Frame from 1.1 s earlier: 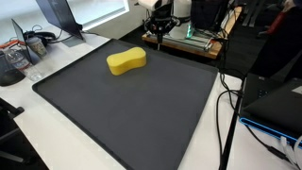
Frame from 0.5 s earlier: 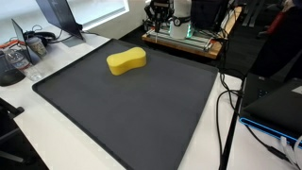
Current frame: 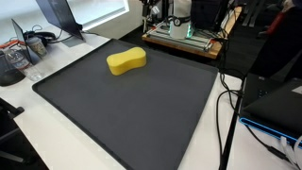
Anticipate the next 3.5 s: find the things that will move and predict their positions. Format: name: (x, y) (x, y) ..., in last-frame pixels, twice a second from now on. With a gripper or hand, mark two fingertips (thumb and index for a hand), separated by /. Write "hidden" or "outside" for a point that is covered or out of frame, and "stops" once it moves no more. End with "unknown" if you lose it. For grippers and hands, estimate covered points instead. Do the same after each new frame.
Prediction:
thin light wooden stick: (145, 24) (135, 18) (125, 19) (124, 27) (126, 35) (123, 39) (122, 43) (123, 47)
human hand: (284, 7)/(282, 12) (283, 7)/(281, 12) (281, 8)/(279, 13) stops
gripper: (144, 14)/(147, 14) (133, 9)/(135, 10) (122, 9)/(123, 9) (121, 19)/(123, 19) (124, 29)/(126, 29) (120, 31)/(122, 31) (119, 35)/(121, 36) (122, 44)/(123, 44)

